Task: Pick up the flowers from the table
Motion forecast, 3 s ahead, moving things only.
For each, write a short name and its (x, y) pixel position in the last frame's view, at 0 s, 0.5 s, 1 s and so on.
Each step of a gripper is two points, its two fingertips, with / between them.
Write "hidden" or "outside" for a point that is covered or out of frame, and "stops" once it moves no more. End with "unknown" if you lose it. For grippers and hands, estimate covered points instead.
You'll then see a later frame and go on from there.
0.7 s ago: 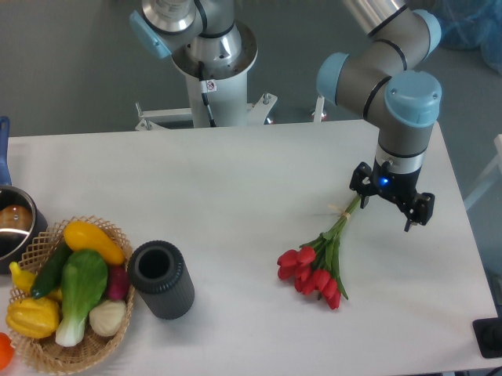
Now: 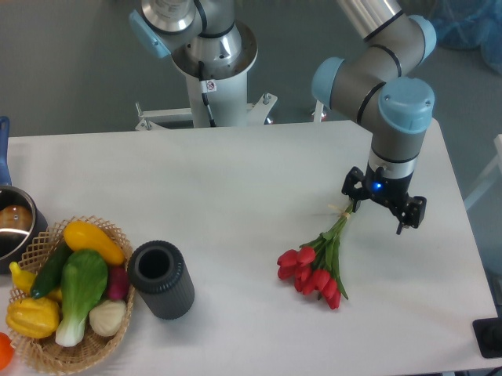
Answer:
red tulip bouquet: (325, 251) (325, 251) (325, 251) (325, 251) (325, 251) (327, 252) (341, 254)
gripper: (397, 229)/(356, 210) (379, 233)/(340, 214) (366, 242)/(329, 221) (359, 246)/(323, 225) (341, 257)/(306, 234) (326, 247)/(326, 247) (339, 248)/(339, 248)

